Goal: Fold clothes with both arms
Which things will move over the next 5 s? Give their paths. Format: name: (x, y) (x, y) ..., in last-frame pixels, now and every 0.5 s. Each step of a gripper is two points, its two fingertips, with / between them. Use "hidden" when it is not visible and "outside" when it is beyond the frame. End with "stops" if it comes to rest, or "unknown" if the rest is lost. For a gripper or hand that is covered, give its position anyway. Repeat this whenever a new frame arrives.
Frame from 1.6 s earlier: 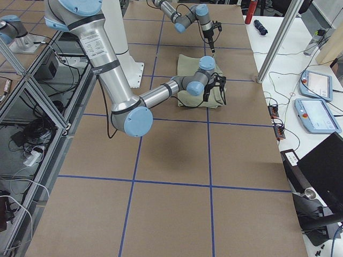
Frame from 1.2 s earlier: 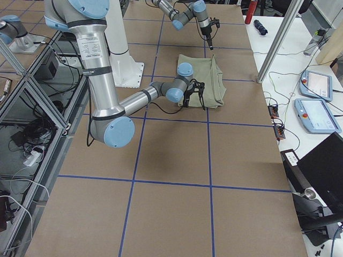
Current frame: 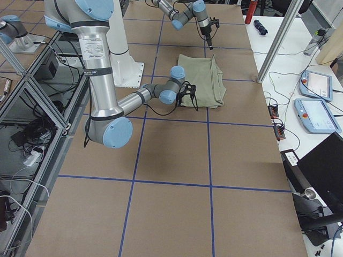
olive green shirt: (200, 82) (194, 85) (186, 89) (171, 94) (167, 96) (167, 96) (167, 96) (167, 96) (167, 96) (169, 95) (178, 90)
robot's left gripper: (211, 44)/(211, 50) (211, 44)/(211, 49) (210, 43)/(210, 48) (209, 42)/(210, 47) (203, 46)/(203, 51) (177, 59)/(179, 63) (166, 63)/(169, 68) (167, 66)/(170, 70) (168, 68)/(170, 70) (173, 67)/(173, 67) (186, 61)/(186, 62)
robot's right gripper: (180, 103)/(179, 106) (174, 104)/(174, 104) (150, 102)/(150, 102) (126, 101)/(126, 104) (143, 90)/(142, 102) (168, 84)/(166, 97) (176, 84)/(174, 97) (177, 85)/(175, 98) stops

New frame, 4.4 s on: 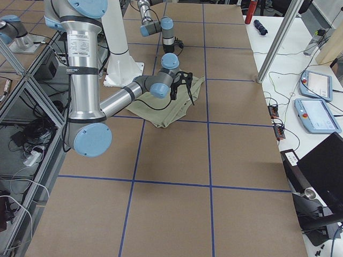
olive green shirt: (167, 96) (176, 91) (184, 87) (192, 84) (199, 83) stops
robot's left gripper: (171, 68)/(171, 68) (183, 62)/(183, 63) (195, 60)/(196, 60) (214, 61)/(214, 62) (225, 66)/(225, 66) (229, 64)/(230, 66) (229, 53)/(232, 57) (219, 44)/(220, 48) (211, 39)/(212, 43) stops
robot's right gripper: (177, 85)/(175, 98) (178, 86)/(176, 99) (179, 86)/(177, 99) (179, 86)/(177, 99) (179, 86)/(177, 99) (181, 87)/(179, 100) (182, 85)/(180, 97) (188, 82)/(188, 91) (190, 85)/(191, 93) (189, 86)/(191, 94) (188, 90)/(190, 97)

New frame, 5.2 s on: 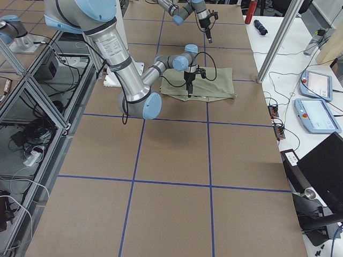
robot's right gripper: (187, 91)/(189, 97) (187, 92)/(189, 99) (187, 92)/(189, 98) (188, 90)/(190, 97) (188, 91)/(190, 98) (188, 91)/(190, 98) (189, 92)/(191, 99) (190, 94)/(192, 101) (190, 96)/(192, 103) (191, 99)/(194, 106) (195, 98)/(198, 106)

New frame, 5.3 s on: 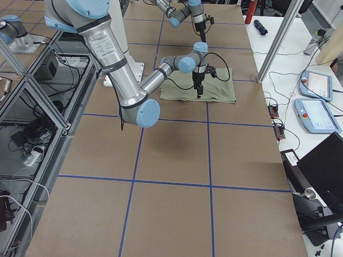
robot's left gripper: (204, 45)/(205, 48) (180, 55)/(183, 57) (164, 64)/(167, 67) (164, 65)/(167, 69) (164, 66)/(167, 69) (165, 67)/(167, 70) stops
robot's right gripper: (195, 89)/(198, 98) (190, 81)/(191, 90) (186, 77)/(186, 87) (185, 77)/(186, 87) (186, 77)/(186, 87) (186, 77)/(186, 87) (186, 77)/(186, 87) (186, 76)/(186, 86) (179, 75)/(177, 85) (173, 76)/(167, 84) (168, 82)/(160, 90)

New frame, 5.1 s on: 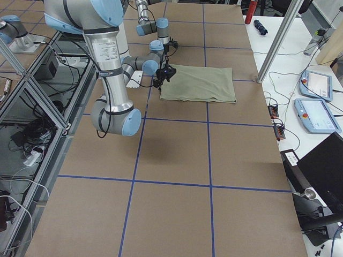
olive green shirt: (198, 84) (198, 84) (198, 84) (198, 84) (197, 84) (197, 84) (195, 83) (187, 80) (182, 78) (185, 78) (188, 78)
robot's left gripper: (165, 69)/(165, 69) (165, 69)/(165, 69) (165, 69)/(165, 69) (165, 69)/(165, 69) (165, 69)/(165, 69) (165, 69)/(165, 69) (162, 65)/(162, 65) (150, 56)/(151, 56) (149, 50)/(149, 50) (169, 53)/(169, 53) (188, 56)/(188, 56)
robot's right gripper: (167, 83)/(159, 90) (165, 86)/(157, 93) (165, 88)/(157, 95) (165, 88)/(157, 95) (162, 91)/(160, 94) (164, 87)/(163, 88) (163, 82)/(163, 82) (156, 72)/(156, 72) (154, 67)/(153, 68) (172, 68)/(172, 68) (190, 73)/(190, 74)

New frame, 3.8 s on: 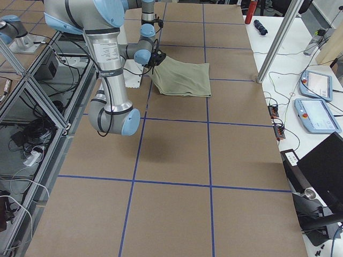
olive green shirt: (181, 78) (184, 78) (187, 78) (190, 78) (192, 79) stops
robot's left gripper: (148, 49)/(149, 49) (161, 52)/(161, 52) (184, 56)/(184, 56) (194, 57)/(195, 57) (201, 58)/(201, 58) (213, 55)/(215, 57) (217, 47)/(221, 51) (217, 41)/(219, 45) (217, 39)/(219, 43) (218, 38)/(219, 42) (220, 23)/(219, 27)
robot's right gripper: (151, 68)/(151, 68) (165, 68)/(165, 68) (185, 71)/(185, 72) (197, 75)/(197, 76) (203, 76)/(202, 77) (213, 79)/(210, 83) (219, 79)/(212, 87) (216, 79)/(209, 87) (210, 81)/(203, 89) (211, 80)/(206, 89) (220, 98)/(219, 108)

